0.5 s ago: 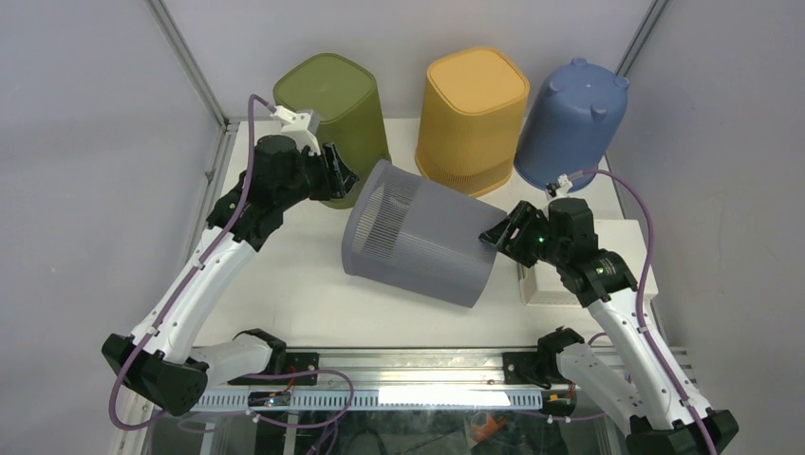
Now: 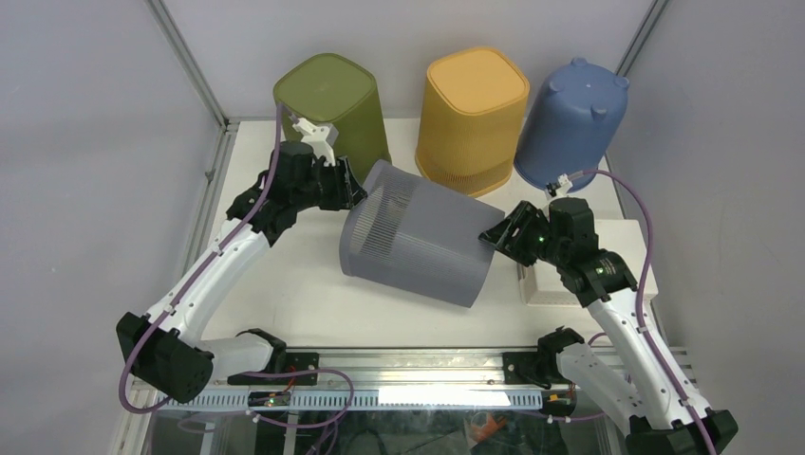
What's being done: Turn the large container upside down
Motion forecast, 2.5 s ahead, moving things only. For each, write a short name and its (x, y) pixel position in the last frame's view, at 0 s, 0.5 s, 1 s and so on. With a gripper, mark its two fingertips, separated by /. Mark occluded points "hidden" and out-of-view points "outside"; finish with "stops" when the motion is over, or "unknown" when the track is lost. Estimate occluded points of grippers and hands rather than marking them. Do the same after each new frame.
large gray slotted bin: (419, 234) (426, 227) (433, 221) stops
robot's left gripper: (352, 193)/(365, 193) (353, 189)/(365, 189) (349, 186)/(361, 185) (360, 218)/(374, 218) (339, 201)/(366, 202) (308, 196)/(346, 192)
robot's right gripper: (481, 235)/(493, 244) (478, 218)/(485, 224) (472, 185)/(478, 190) (426, 179)/(432, 182) (456, 155)/(478, 160) (546, 182)/(590, 201)

